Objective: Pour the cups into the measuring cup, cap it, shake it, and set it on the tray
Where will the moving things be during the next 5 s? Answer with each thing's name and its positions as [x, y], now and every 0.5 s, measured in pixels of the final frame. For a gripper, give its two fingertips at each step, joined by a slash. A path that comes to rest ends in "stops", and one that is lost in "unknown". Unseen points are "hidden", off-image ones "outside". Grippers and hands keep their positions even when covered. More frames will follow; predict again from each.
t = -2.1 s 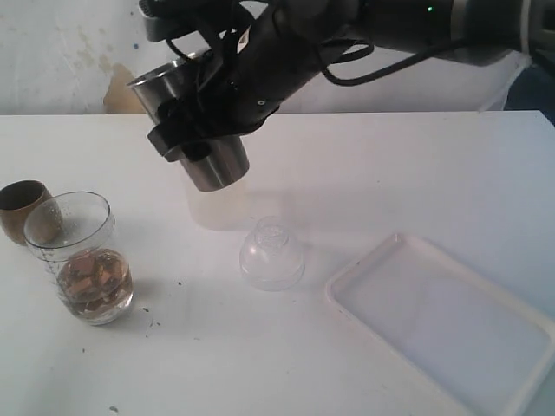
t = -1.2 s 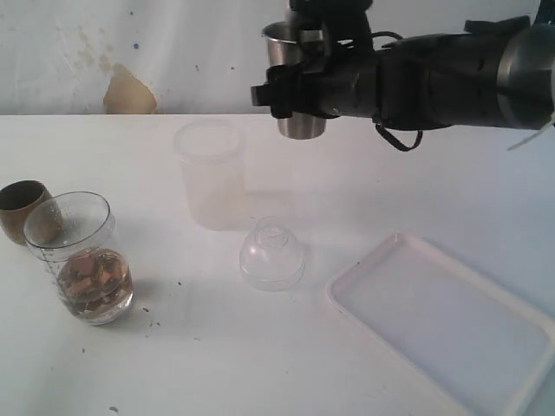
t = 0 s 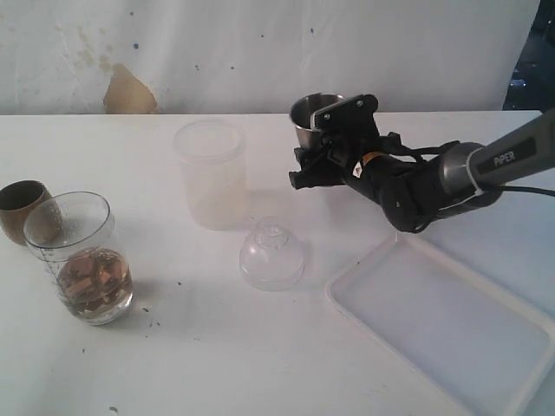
steel cup: [319, 140] [326, 157] [329, 159] [330, 159] [330, 159] [330, 159] hidden [330, 159] stops
clear domed shaker lid: [272, 255] [272, 255] [272, 255] [272, 255] [272, 255] [272, 255] [270, 256] [267, 258] [266, 259] [264, 247] [240, 219]
robot's right gripper: [297, 155]/[338, 139] [299, 171]/[339, 159] [300, 185]/[348, 174] [340, 188]/[381, 177] [325, 228]/[326, 228] [259, 246]/[310, 217] [239, 251]/[282, 228] [247, 241]/[275, 224] [249, 245]/[277, 228] [251, 246]/[277, 230] [240, 207]/[268, 190]

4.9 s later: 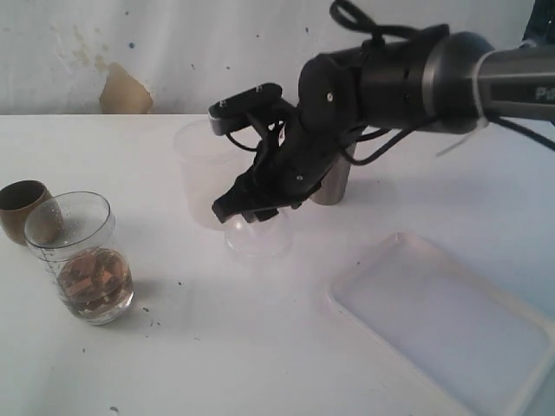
clear domed shaker lid: [258, 223] [166, 206] [88, 194] [70, 204] [66, 202] stops
robot's right gripper: [245, 219]/[273, 203] [175, 194]/[207, 169] [47, 177]/[86, 149] [32, 191]/[65, 159] [36, 196]/[68, 166] [34, 214]/[83, 169] [13, 205]/[87, 147] [97, 65]/[97, 64] [216, 70]/[216, 70] [302, 124]/[302, 124] [453, 126]/[453, 126]

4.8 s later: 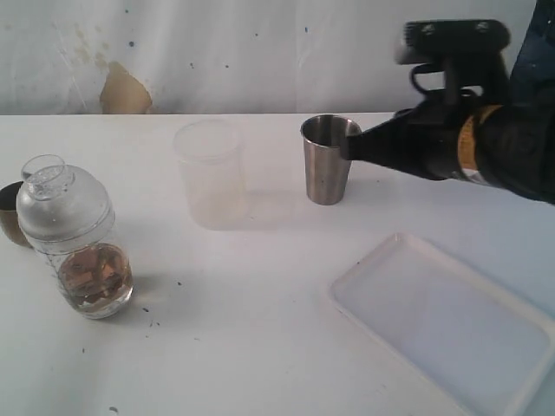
robot's left gripper: outside outside outside [66, 129]/[66, 129] [79, 136]/[79, 136] [70, 141]/[70, 141] [85, 147]/[85, 147] [44, 99]/[44, 99] outside outside outside
robot's right gripper: [382, 135]/[382, 135] [525, 99]/[525, 99] [357, 189]/[357, 189] [369, 236]/[369, 236] [369, 236]/[370, 236] [369, 236]/[370, 236] [369, 236]/[369, 236] [369, 237]/[369, 237] [368, 237]/[368, 237] [390, 224]/[390, 224] outside

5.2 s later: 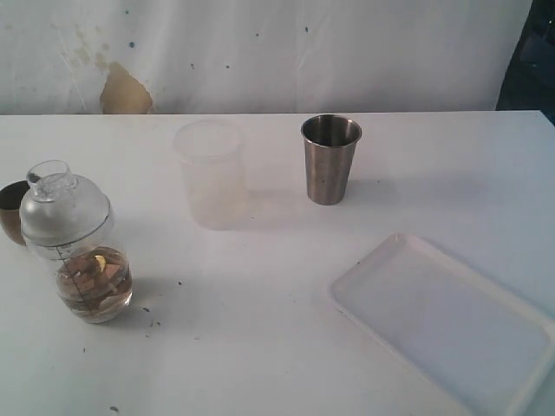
clear domed shaker lid: [65, 206] [65, 206] [65, 206] [65, 206] [65, 206] [64, 207] [62, 206] [60, 191] [62, 156] [62, 110] [56, 117]
clear measuring shaker cup: [79, 257] [79, 257] [79, 257] [79, 257] [79, 257] [79, 257] [78, 255] [79, 242] [86, 215] [80, 185] [77, 192]
robot's left gripper: outside outside outside outside [12, 242]/[72, 258] [42, 244]/[110, 258] [65, 233]/[127, 248] [72, 223]/[125, 240] [53, 183]/[113, 200] [99, 164]/[153, 196] [116, 150]/[171, 180]
robot's right gripper: outside [518, 207]/[518, 207] [432, 190]/[432, 190] [522, 284]/[522, 284] [519, 297]/[519, 297] [520, 295]/[520, 295] stops

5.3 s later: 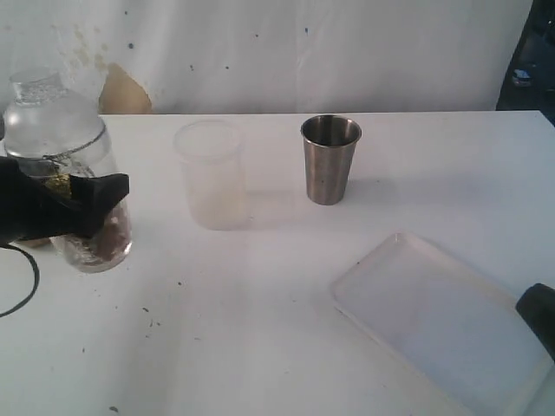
clear domed shaker lid: [53, 120] [66, 92] [79, 64] [93, 36] [119, 56] [146, 75] [168, 90] [169, 88] [170, 88] [169, 97] [172, 102]
clear measuring shaker cup: [75, 197] [76, 166] [78, 135] [80, 105] [93, 96] [106, 86] [117, 77] [114, 70] [114, 62] [119, 61] [124, 61]
robot's left gripper: [70, 166]/[133, 179] [127, 163]/[183, 202] [63, 93]/[133, 128] [70, 57]/[132, 100] [104, 63]/[139, 118] [123, 59]/[134, 121] [137, 58]/[140, 118] [147, 62]/[138, 119] [150, 36]/[140, 94] [160, 52]/[141, 104] [164, 51]/[141, 101]

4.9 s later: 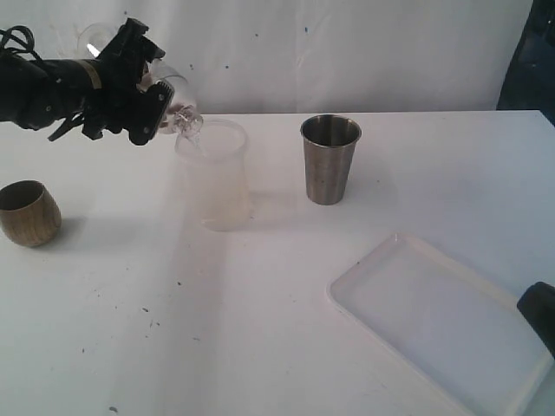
clear domed shaker lid: [171, 105] [177, 91] [182, 77] [188, 62] [187, 63] [189, 60] [187, 61] [179, 71] [193, 67] [202, 63] [203, 62]
clear measuring shaker cup: [122, 64] [130, 50] [138, 36] [147, 22] [147, 21] [153, 17] [162, 15] [163, 22] [174, 19] [181, 16] [181, 15]
robot's left gripper: [163, 52]/[141, 102] [165, 27]/[142, 78] [172, 31]/[142, 76] [188, 0]/[158, 47] [191, 0]/[158, 44] outside/[160, 42] outside/[166, 22] [202, 8]/[156, 29] [216, 5]/[172, 30] [219, 0]/[179, 33] [211, 4]/[174, 43]

